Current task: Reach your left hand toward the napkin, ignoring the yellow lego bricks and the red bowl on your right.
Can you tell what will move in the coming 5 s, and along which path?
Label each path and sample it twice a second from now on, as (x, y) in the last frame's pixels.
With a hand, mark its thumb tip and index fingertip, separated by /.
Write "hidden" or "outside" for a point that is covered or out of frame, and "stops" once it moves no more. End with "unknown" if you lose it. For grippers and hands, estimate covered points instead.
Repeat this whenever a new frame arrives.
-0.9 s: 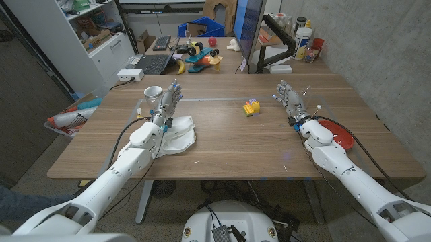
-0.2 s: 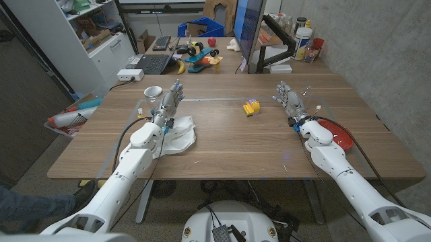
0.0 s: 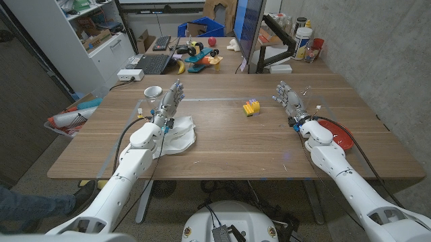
left robot hand: (177, 84)/(179, 80) (178, 83)/(179, 79) (177, 83)/(178, 79) (175, 84)/(176, 81) (174, 86)/(174, 83) (172, 87)/(172, 85) (171, 90)/(170, 87) (170, 93)/(168, 90) (170, 95)/(167, 91) (171, 96)/(166, 92) (173, 98)/(167, 93)

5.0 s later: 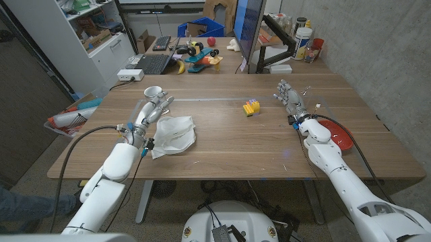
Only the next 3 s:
left robot hand: (173, 98)/(167, 93) (174, 99)/(166, 93) (174, 101)/(165, 93) (175, 104)/(166, 94) (178, 108)/(168, 98) (180, 112)/(171, 102) (181, 116)/(172, 107)

